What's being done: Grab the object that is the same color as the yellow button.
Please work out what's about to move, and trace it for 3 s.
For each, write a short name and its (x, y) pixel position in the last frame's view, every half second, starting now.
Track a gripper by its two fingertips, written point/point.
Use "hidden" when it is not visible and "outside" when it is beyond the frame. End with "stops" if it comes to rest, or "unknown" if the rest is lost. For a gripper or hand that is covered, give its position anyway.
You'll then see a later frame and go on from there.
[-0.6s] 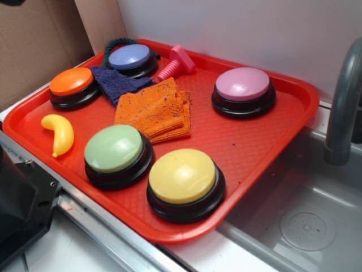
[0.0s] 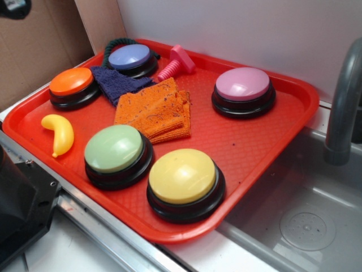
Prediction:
yellow toy banana: (61, 133) (61, 133) (61, 133) (61, 133) (60, 131) (54, 117) (44, 83)
robot's right gripper: outside/(21, 13) outside/(40, 56) (24, 102)/(69, 92) (45, 129)/(85, 119) (52, 135)/(86, 126) (54, 129)/(79, 122) (45, 65)/(71, 62)

